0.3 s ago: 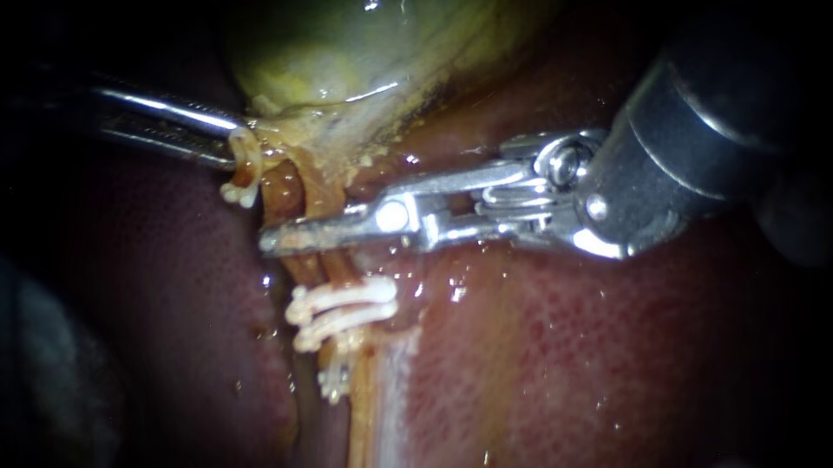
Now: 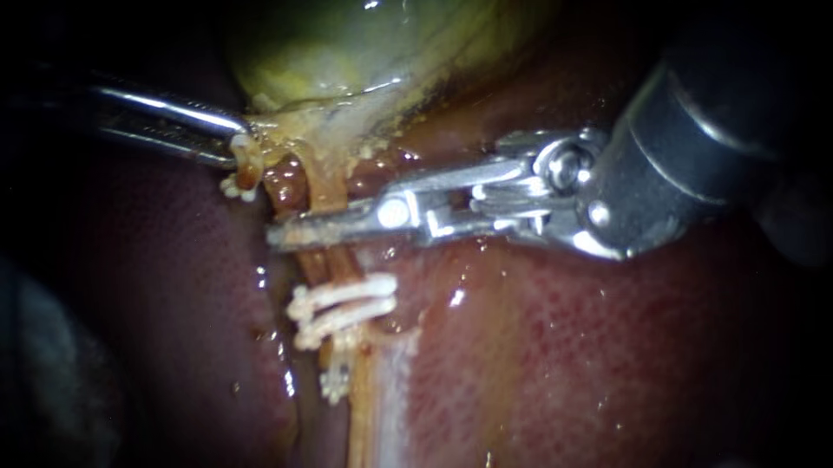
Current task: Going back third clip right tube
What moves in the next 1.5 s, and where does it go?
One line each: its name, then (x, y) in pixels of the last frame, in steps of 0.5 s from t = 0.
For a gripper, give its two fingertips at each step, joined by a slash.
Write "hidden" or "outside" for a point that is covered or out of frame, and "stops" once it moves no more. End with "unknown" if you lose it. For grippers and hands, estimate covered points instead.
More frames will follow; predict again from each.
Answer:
white surgical clip: (320, 230) (330, 232) (331, 233) (348, 242)
left gripper: (260, 134)/(247, 165) (260, 134)/(245, 164) (259, 134)/(245, 164) (283, 142)/(268, 173)
right gripper: (271, 230)/(271, 242) (362, 208)/(350, 265) (457, 227)/(454, 312) (507, 218)/(508, 310)

